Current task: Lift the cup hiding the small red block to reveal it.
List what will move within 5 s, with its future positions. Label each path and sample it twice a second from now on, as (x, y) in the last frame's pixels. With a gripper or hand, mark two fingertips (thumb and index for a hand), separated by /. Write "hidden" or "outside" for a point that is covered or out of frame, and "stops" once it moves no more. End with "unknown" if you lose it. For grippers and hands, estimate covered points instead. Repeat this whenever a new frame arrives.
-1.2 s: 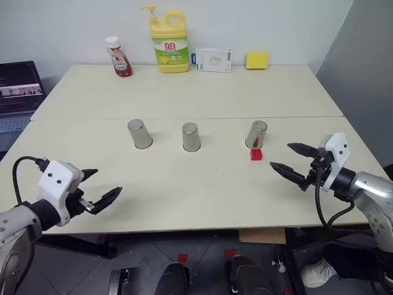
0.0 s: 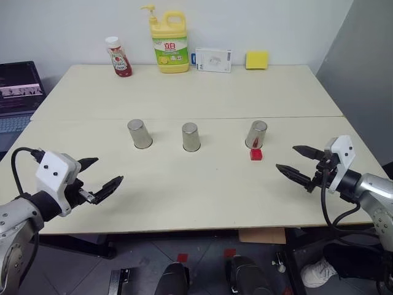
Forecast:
small red block: (256, 155) (256, 155) (256, 155) hidden hidden hidden hidden hidden hidden (208, 143) (208, 143)
steel cup: (256, 135) (256, 131) (257, 126) (226, 123) (211, 132) (208, 138) (208, 138) (208, 138) (203, 131) (196, 119) (178, 125)
steel cup: (191, 137) (191, 137) (191, 137) (207, 141) (243, 138) (259, 136) stops
left gripper: (98, 159)/(123, 176) (102, 159)/(126, 177) (105, 160)/(128, 179) (107, 159)/(130, 178) (115, 156)/(137, 175) (143, 149)/(163, 167) (179, 138)/(196, 153) (195, 128)/(210, 142) (197, 121)/(211, 133) (190, 114)/(205, 121) (170, 122)/(187, 125)
right gripper: (292, 147)/(276, 164) (293, 147)/(275, 165) (292, 148)/(275, 165) (292, 149)/(275, 167) (275, 145)/(258, 163) (261, 145)/(245, 165) (257, 151)/(242, 172) (265, 156)/(249, 178) (265, 155)/(248, 176) (263, 151)/(246, 173) (260, 147)/(243, 170)
hand on the left: outside outside (263, 129)/(247, 124) (234, 123)/(217, 120) (226, 120)/(207, 112) outside outside outside outside outside outside
hand on the right: outside outside outside (208, 135)/(203, 148) (245, 116)/(235, 120) outside outside outside outside outside outside

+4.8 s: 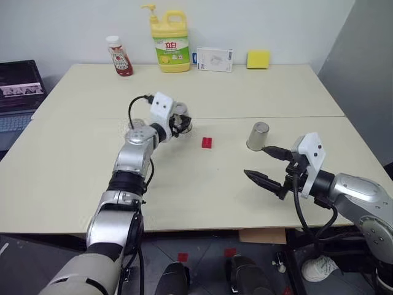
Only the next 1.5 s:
steel cup: (182, 117) (174, 133) stops
left gripper: (174, 114)/(191, 119) (164, 127)/(182, 129) (156, 123)/(178, 125) (144, 135)/(164, 152)

